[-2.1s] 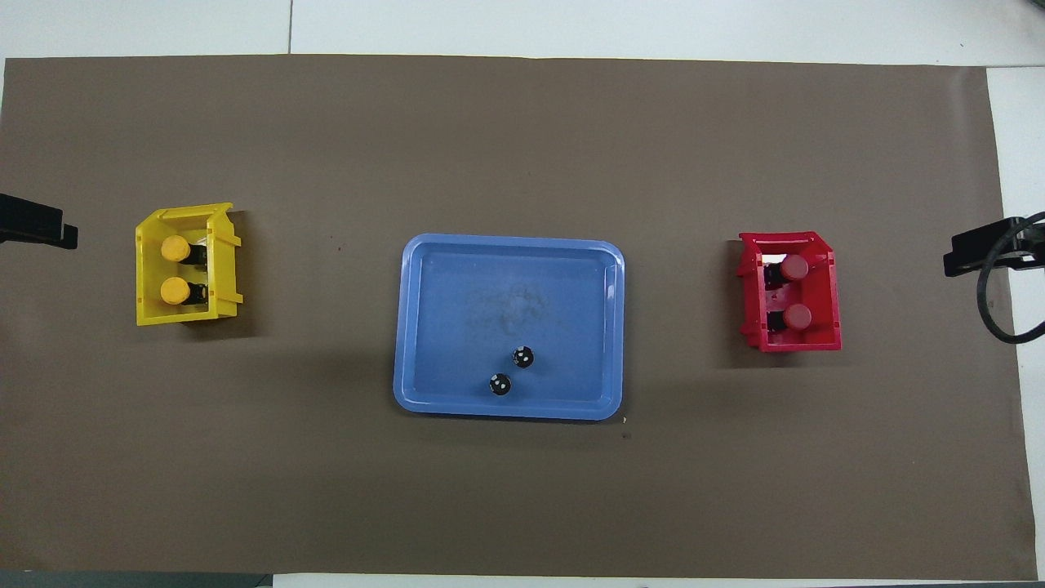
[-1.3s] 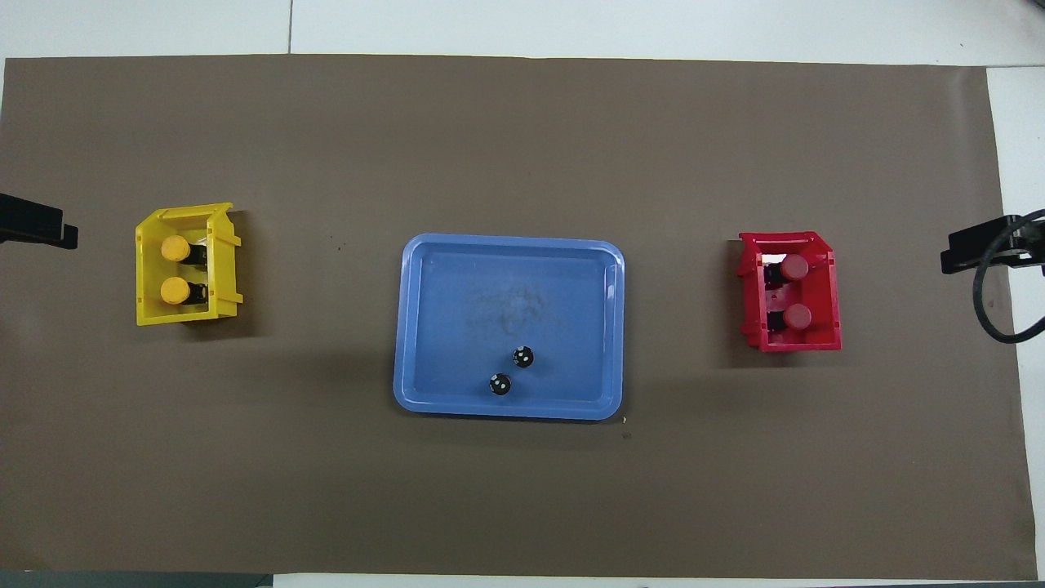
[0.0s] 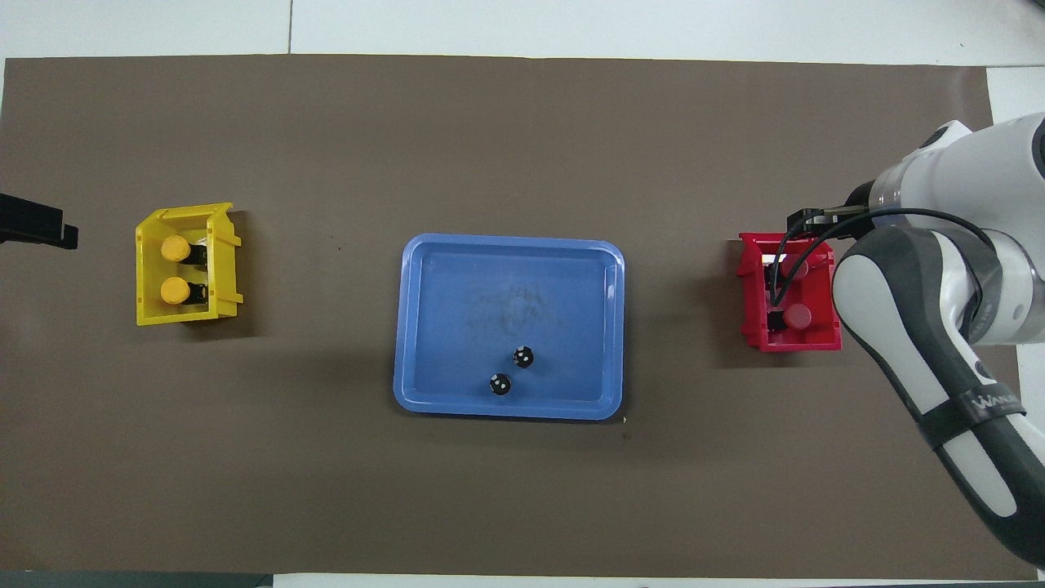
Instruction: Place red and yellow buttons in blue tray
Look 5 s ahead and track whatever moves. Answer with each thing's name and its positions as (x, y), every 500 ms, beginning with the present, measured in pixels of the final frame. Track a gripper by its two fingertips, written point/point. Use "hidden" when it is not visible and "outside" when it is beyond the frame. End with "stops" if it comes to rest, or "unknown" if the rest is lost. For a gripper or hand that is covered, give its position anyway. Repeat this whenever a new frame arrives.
red push button: (789, 269) (789, 269) (789, 269) (795, 259) (717, 237) hidden hidden hidden hidden (527, 284) (527, 284)
yellow push button: (183, 250) (183, 250) (183, 250) (183, 250) (183, 250) (183, 250) (183, 250) (183, 250) (183, 250) (183, 250) (164, 231)
robot's left gripper: (64, 237)/outside (64, 237)/outside (64, 237)/outside (64, 237)/outside (67, 239)/outside (117, 241)/(39, 244) (178, 229)/(131, 230) (173, 224)/(128, 226) (178, 227)/(134, 229) (189, 237)/(146, 239) (177, 231)/(151, 232)
robot's right gripper: (840, 229)/(795, 230) (819, 250)/(778, 251) (808, 263)/(772, 264) (811, 256)/(784, 257) (740, 216)/(709, 215) (562, 263)/(534, 260) (541, 279)/(515, 276) (542, 282)/(517, 278) (592, 249)/(532, 241) (818, 245)/(752, 247) (833, 294)/(781, 298)

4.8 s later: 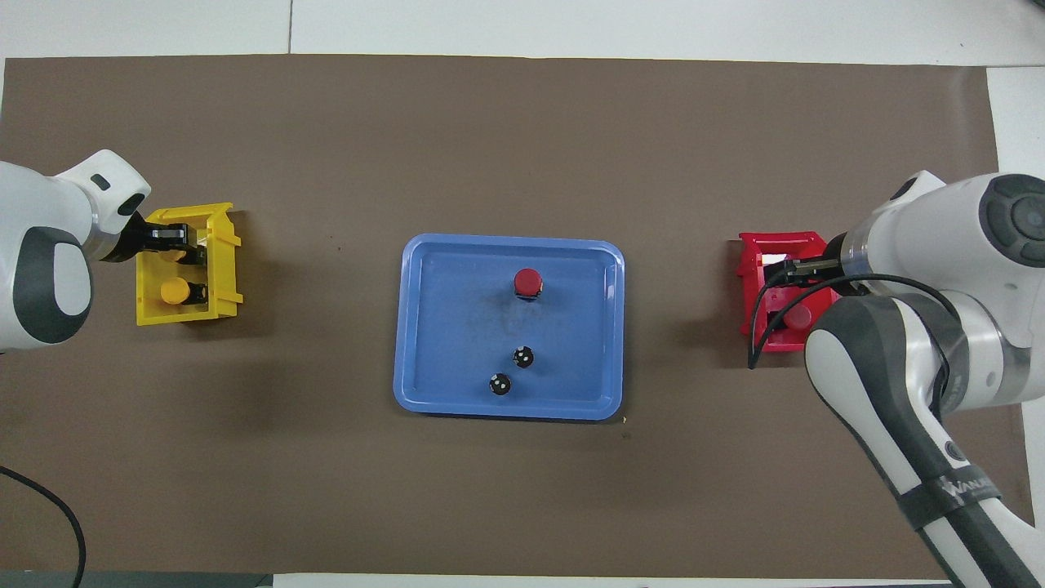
red push button: (792, 319) (792, 319) (792, 319) (792, 319) hidden hidden hidden hidden hidden hidden (578, 276)
yellow push button: (183, 250) (139, 206) (410, 245) hidden hidden hidden (487, 284) stops
robot's left gripper: (186, 241)/(157, 242) (142, 195)/(111, 197) (407, 228)/(380, 236) (487, 274)/(463, 282) (485, 273)/(461, 281) (483, 274)/(452, 282) (468, 277)/(407, 292) (307, 232)/(234, 244) (179, 224)/(112, 225) (177, 264)/(130, 264) (186, 288)/(141, 288)
robot's right gripper: (835, 280)/(776, 285) (825, 298)/(780, 301) (812, 309)/(772, 312) (808, 316)/(778, 319) (822, 288)/(797, 292) (720, 241)/(694, 241) (676, 240)/(651, 238) (597, 259)/(574, 257) (585, 266)/(562, 265) (603, 279)/(569, 277) (667, 240)/(600, 232)

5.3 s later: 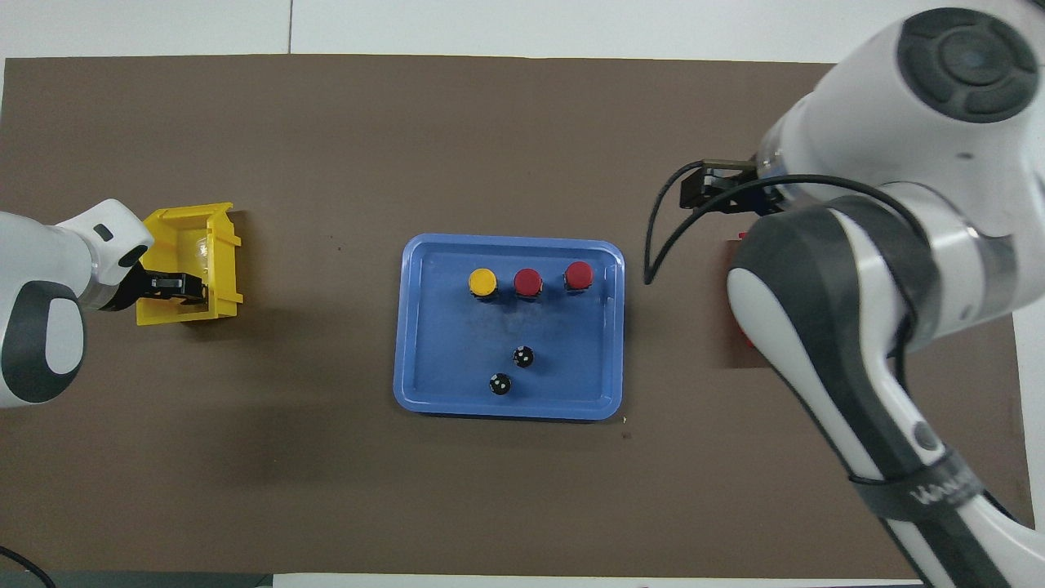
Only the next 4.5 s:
yellow push button: (183, 291) (181, 286) (268, 255) (425, 290) (439, 292) stops
robot's left gripper: (191, 288)/(146, 288) (178, 277)/(150, 278) (297, 245)/(265, 249) (432, 279)/(405, 284) (440, 283)/(414, 287) (430, 277)/(368, 288) (248, 257)/(171, 260) (113, 262)/(28, 260) (63, 276)/outside (54, 278)/outside
robot's right gripper: (789, 217)/(711, 208) (1011, 249)/(914, 246) outside/(963, 260) stops

